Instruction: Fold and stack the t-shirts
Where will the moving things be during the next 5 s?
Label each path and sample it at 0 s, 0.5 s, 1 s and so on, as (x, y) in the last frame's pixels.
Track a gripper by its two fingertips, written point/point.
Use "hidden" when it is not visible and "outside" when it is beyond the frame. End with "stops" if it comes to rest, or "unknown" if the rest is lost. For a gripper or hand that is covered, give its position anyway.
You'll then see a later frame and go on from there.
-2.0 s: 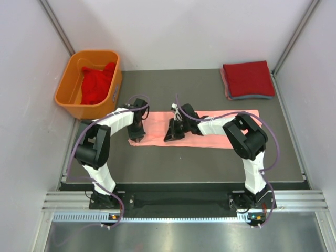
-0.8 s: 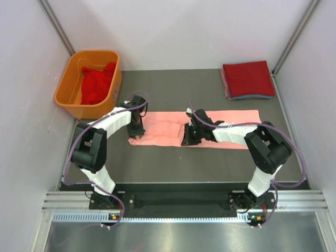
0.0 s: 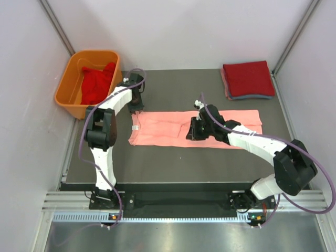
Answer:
salmon pink t-shirt: (196, 129) (196, 129) (194, 125) (198, 118) stops
robot's left gripper: (136, 113)/(139, 113) (137, 114)/(137, 114) (140, 102)/(140, 102) (153, 83)/(153, 83) (157, 75)/(161, 73) (202, 121)/(206, 121) (242, 154)/(245, 155) (243, 159)/(245, 160) (239, 157)/(243, 158) (240, 156)/(244, 155) (233, 156)/(238, 154)
robot's right gripper: (187, 137)/(189, 137) (189, 137)/(190, 137) (191, 135)/(193, 135) (192, 122)/(195, 123) (201, 124)/(204, 124) (228, 120)/(231, 121) (256, 125)/(260, 126) (258, 127)/(261, 128) (259, 127)/(262, 128) (260, 128)/(263, 129) (262, 128)/(265, 129)

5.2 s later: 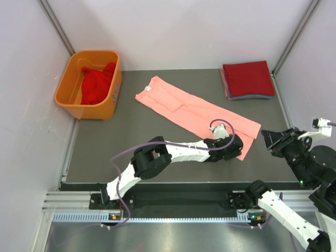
salmon pink t-shirt: (198, 118) (198, 118) (198, 118) (198, 120) (196, 123) (191, 128) (185, 131) stops
robot's left gripper: (235, 154)/(240, 152) (237, 158)/(241, 157) (240, 158)/(240, 158) (235, 162)/(235, 162) (222, 168)/(222, 168) (195, 177)/(195, 177) (176, 177)/(176, 177) (166, 172)/(171, 171) (151, 117)/(155, 116) (152, 111)/(155, 110) (153, 113)/(155, 112)
robot's right gripper: (264, 129)/(267, 130) (267, 129)/(270, 130) (269, 130)/(273, 131) (270, 131)/(273, 132) (266, 131)/(269, 132) (254, 130)/(258, 131) (237, 132)/(241, 133) (229, 130)/(233, 131) (227, 130)/(230, 131) stops

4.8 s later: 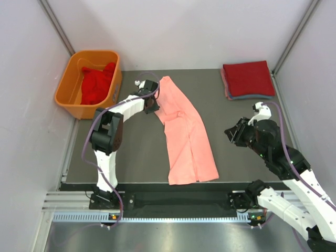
salmon pink t-shirt: (183, 132) (183, 132) (183, 130) (180, 127) (178, 125) stops
robot's left gripper: (153, 111)/(155, 110) (154, 112)/(155, 111) (154, 106)/(154, 106) (155, 94)/(155, 94) (149, 101)/(152, 100) (163, 149)/(168, 149) (163, 174)/(168, 174) (158, 176)/(164, 176) (156, 177)/(162, 177) (156, 174)/(162, 173) (159, 176)/(162, 176)
robot's right gripper: (226, 130)/(230, 131) (226, 129)/(230, 130) (226, 129)/(229, 130) (223, 128)/(227, 129) (217, 134)/(221, 134) (208, 160)/(212, 160) (208, 167)/(213, 167) (207, 169)/(211, 169) (208, 170)/(208, 170) (205, 170)/(205, 170) (204, 171)/(204, 171)

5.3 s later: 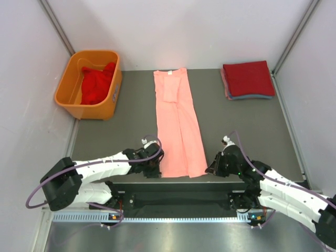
salmon pink t-shirt: (178, 125) (178, 128) (177, 120) (177, 112) (176, 107) (176, 104) (176, 103) (176, 103) (176, 103) (176, 105) (176, 117)
robot's left gripper: (160, 176)/(160, 176) (159, 179)/(159, 179) (163, 156)/(163, 156) (164, 123)/(164, 123) (159, 108)/(159, 108) (157, 101)/(157, 101) (156, 102)/(156, 102) (145, 103)/(150, 102) (154, 130)/(157, 129) (160, 131)/(160, 131) (161, 147)/(161, 147)
robot's right gripper: (206, 171)/(206, 171) (204, 176)/(204, 176) (200, 156)/(200, 156) (193, 130)/(193, 130) (189, 112)/(189, 112) (191, 103)/(191, 103) (191, 103)/(191, 103) (193, 107)/(198, 107) (196, 123)/(201, 123) (196, 129)/(197, 129) (203, 144)/(203, 144)

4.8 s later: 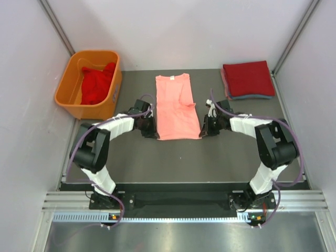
salmon pink t-shirt: (176, 109) (175, 128) (175, 130) stops
robot's left gripper: (159, 137)/(159, 137) (156, 161)/(156, 161) (147, 158)/(149, 157) (163, 132)/(166, 132) (152, 122)/(155, 122) (153, 124)/(157, 123) (154, 132)/(157, 132) (156, 132)/(156, 132) (152, 131)/(156, 131) (157, 122)/(159, 122) (157, 132)/(158, 132)
robot's right gripper: (200, 136)/(200, 136) (204, 155)/(204, 155) (208, 159)/(211, 159) (193, 137)/(194, 137) (193, 126)/(194, 126) (196, 124)/(199, 124) (191, 128)/(194, 128) (193, 127)/(193, 127) (194, 125)/(196, 125) (189, 121)/(190, 121) (175, 135)/(176, 135)

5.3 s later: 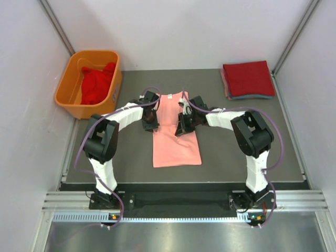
salmon pink t-shirt: (174, 131) (174, 131) (174, 131) (175, 131) (175, 132) (176, 133) (177, 134) (176, 128) (174, 123) (174, 120) (173, 118)
robot's left gripper: (154, 131)/(156, 131) (148, 144)/(153, 143) (151, 168)/(157, 167) (152, 168)/(158, 166) (155, 167)/(155, 167) (157, 167)/(157, 167) (160, 158)/(160, 158) (153, 127)/(153, 127) (152, 106)/(152, 106) stops
robot's right gripper: (175, 135)/(176, 135) (187, 137)/(193, 137) (199, 160)/(205, 161) (196, 161)/(201, 162) (201, 163)/(201, 163) (209, 161)/(209, 161) (213, 151)/(213, 151) (201, 121)/(201, 121) (192, 101)/(192, 101) (189, 99)/(192, 99) (194, 105)/(198, 106)

